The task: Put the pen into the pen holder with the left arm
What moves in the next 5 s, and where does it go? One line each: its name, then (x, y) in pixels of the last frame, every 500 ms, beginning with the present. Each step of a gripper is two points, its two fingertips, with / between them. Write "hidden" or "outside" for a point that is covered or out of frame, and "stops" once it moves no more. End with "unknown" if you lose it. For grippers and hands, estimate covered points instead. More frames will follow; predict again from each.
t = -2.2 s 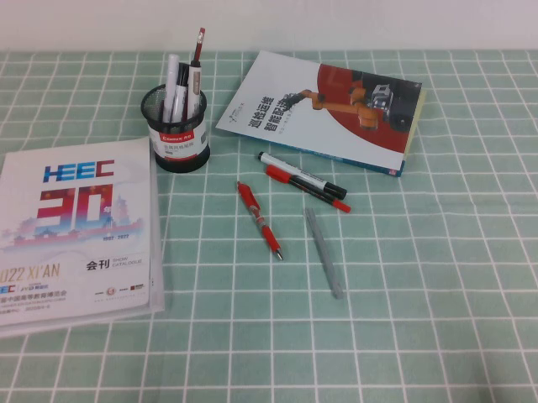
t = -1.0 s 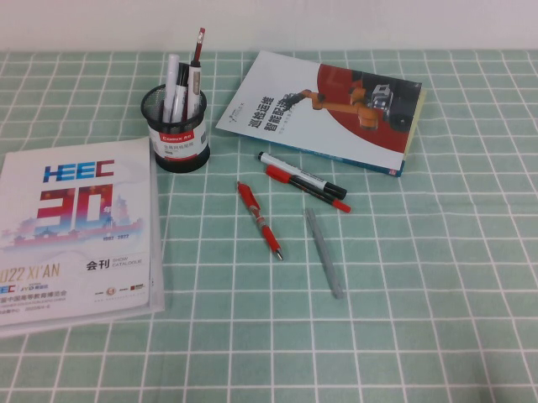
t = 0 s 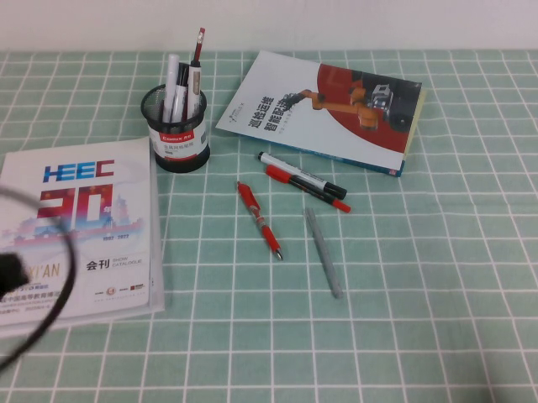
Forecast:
red retractable pen: (260, 220) (260, 220) (260, 220) (260, 220) (260, 220) (255, 221) (245, 224) (240, 213) (216, 156) (193, 98) (170, 52)
robot's left gripper: (12, 270)/(12, 270) (192, 217)/(192, 217) (292, 218)/(292, 218) (255, 203)/(288, 203) (236, 210)/(268, 204) (238, 213)/(264, 209) (247, 216)/(252, 216) (249, 215)/(253, 217) (279, 142)/(284, 144) (244, 78)/(249, 79) (159, 36)/(164, 37)

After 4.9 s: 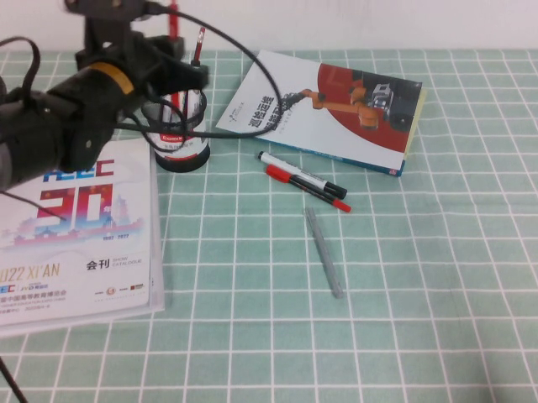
red retractable pen: (174, 52) (152, 50) (152, 67) (157, 88) (161, 105) stops
robot's left gripper: (172, 43)/(177, 44) (143, 39)/(148, 39) (150, 60)/(155, 60) (145, 69)/(165, 72) (116, 23)/(122, 24) outside outside outside outside outside outside

